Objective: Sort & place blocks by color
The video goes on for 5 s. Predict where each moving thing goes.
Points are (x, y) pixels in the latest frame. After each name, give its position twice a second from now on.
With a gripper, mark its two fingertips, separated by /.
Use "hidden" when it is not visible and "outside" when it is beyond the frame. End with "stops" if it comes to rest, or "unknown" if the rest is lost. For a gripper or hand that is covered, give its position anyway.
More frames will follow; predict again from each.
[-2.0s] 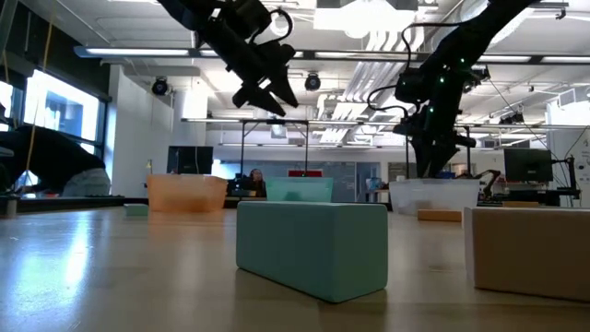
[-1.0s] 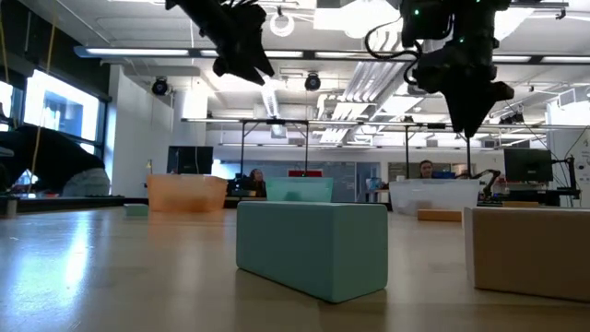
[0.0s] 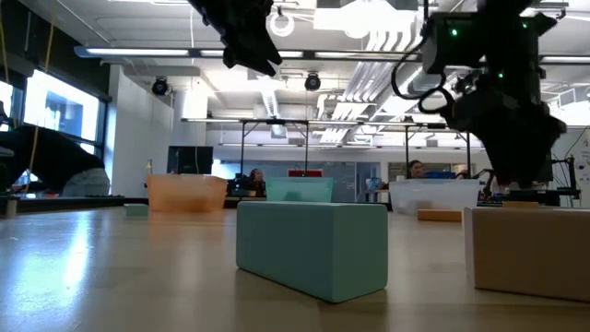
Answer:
orange block: (521, 210) (523, 210) (482, 182) (433, 136) (369, 63) hidden hidden hidden hidden hidden hidden
robot's left gripper: (274, 74)/(280, 64) (274, 74)/(280, 64) (274, 74)/(280, 63) (276, 72)/(282, 57) (276, 65)/(285, 34) (295, 25)/outside (305, 4)/outside outside outside outside outside
robot's right gripper: (505, 186)/(525, 189) (517, 215)/(536, 217) (509, 208)/(519, 210) (414, 125)/(422, 132) (363, 56)/(367, 65) outside/(335, 5) outside outside outside outside outside

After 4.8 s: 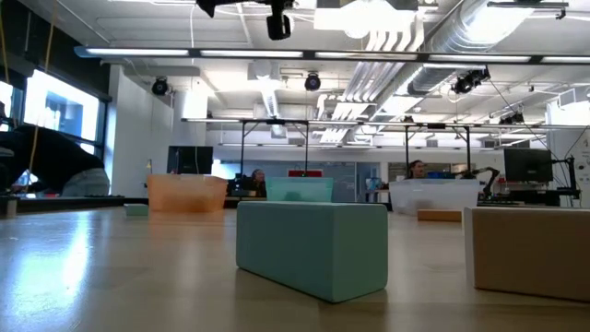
orange block: hidden (299, 45) (233, 118) (222, 140) (212, 162) (203, 183) (201, 197) (201, 199) stops
robot's left gripper: outside (301, 53)/(304, 41) (231, 120)/(238, 117) (213, 145)/(220, 145) (205, 179)/(213, 180) (199, 180)/(210, 183) (197, 174)/(213, 176) (220, 154)/(237, 155) (214, 171)/(231, 175) (200, 171)/(215, 178) (206, 157)/(222, 162)
robot's right gripper: outside outside/(334, 4) outside/(335, 7) outside/(338, 13) (334, 6)/(341, 19) (338, 11)/(343, 24) (342, 17)/(347, 29) (344, 19)/(348, 30) (350, 27)/(353, 37) stops

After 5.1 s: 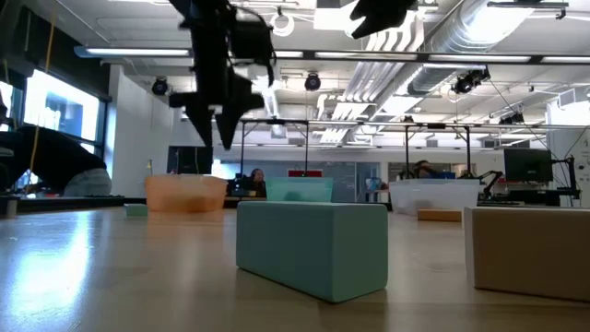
green block: (312, 249) (312, 249) (312, 249) (312, 249) (312, 249) (312, 249) (312, 249) (307, 206) (303, 163) (307, 143) (305, 136)
robot's left gripper: (210, 146)/(226, 149) (215, 76)/(228, 67) (195, 44)/(202, 27) (182, 38)/(188, 21) (182, 38)/(187, 21) (179, 40)/(183, 23) (179, 40)/(183, 23) (179, 40)/(183, 23) (185, 48)/(190, 35) (190, 59)/(198, 50) (191, 68)/(201, 61)
robot's right gripper: (350, 20)/(352, 37) outside outside outside (259, 7)/(316, 69) (262, 96)/(338, 149) (275, 211)/(356, 233) (310, 244)/(336, 248) (302, 170)/(318, 174) (311, 148)/(318, 147) (307, 139)/(312, 138)

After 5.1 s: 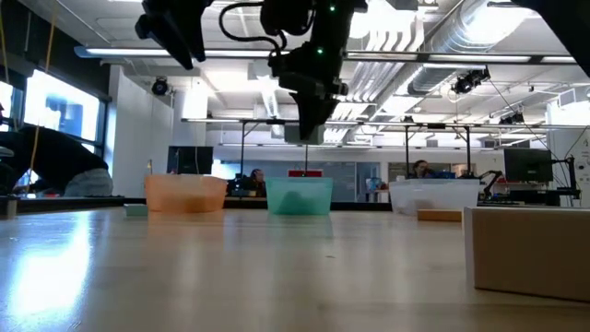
green block: (304, 135) (306, 143) (307, 158) (305, 171) (303, 186) (302, 196) stops
robot's right gripper: (305, 138)/(309, 137) (297, 140)/(302, 141) (303, 162)/(309, 164) (300, 179)/(306, 181) (301, 182)/(311, 184) (304, 156)/(316, 162) (344, 152)/(354, 151) (399, 131)/(401, 121) (441, 113)/(442, 104) (571, 81)/(587, 80) outside

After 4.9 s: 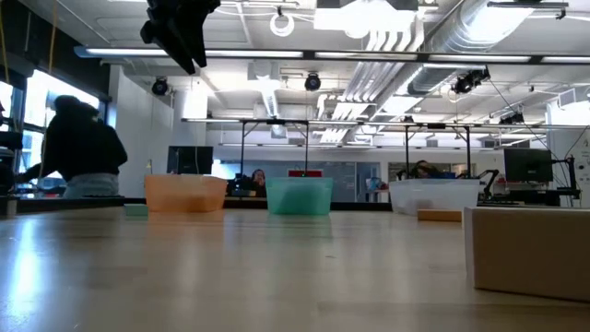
beige block: hidden hidden hidden hidden hidden hidden hidden (487, 117) (456, 114) (419, 110) (419, 135)
robot's right gripper: outside outside outside outside outside outside outside (504, 129)/(519, 131) (437, 93)/(445, 93) (418, 111)/(424, 110) (418, 137)/(424, 137)

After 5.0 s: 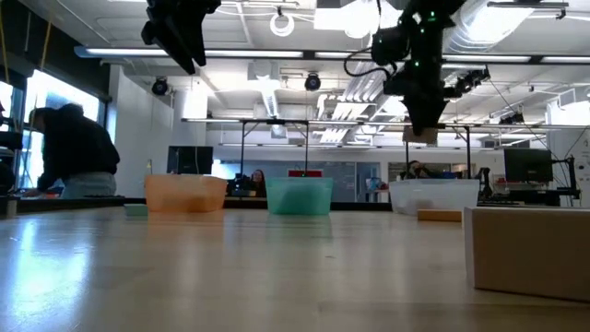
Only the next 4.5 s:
beige block: (419, 135) (422, 172) (423, 180) (424, 188) (424, 193) (424, 198) stops
robot's left gripper: (193, 74)/(202, 67) (192, 74)/(203, 66) (191, 74)/(204, 66) (188, 75)/(207, 66) (187, 77)/(208, 67) (188, 77)/(208, 67) (181, 82)/(203, 73) (139, 134)/(169, 132) (128, 170)/(158, 167) (124, 185)/(153, 181)
robot's right gripper: (418, 137)/(424, 137) (422, 175)/(427, 174) (425, 194)/(430, 193) (425, 194)/(431, 193) (423, 195)/(430, 194) (419, 192)/(430, 191) (390, 153)/(401, 155) (362, 106)/(370, 109) (359, 102)/(367, 105) (358, 101)/(365, 104)

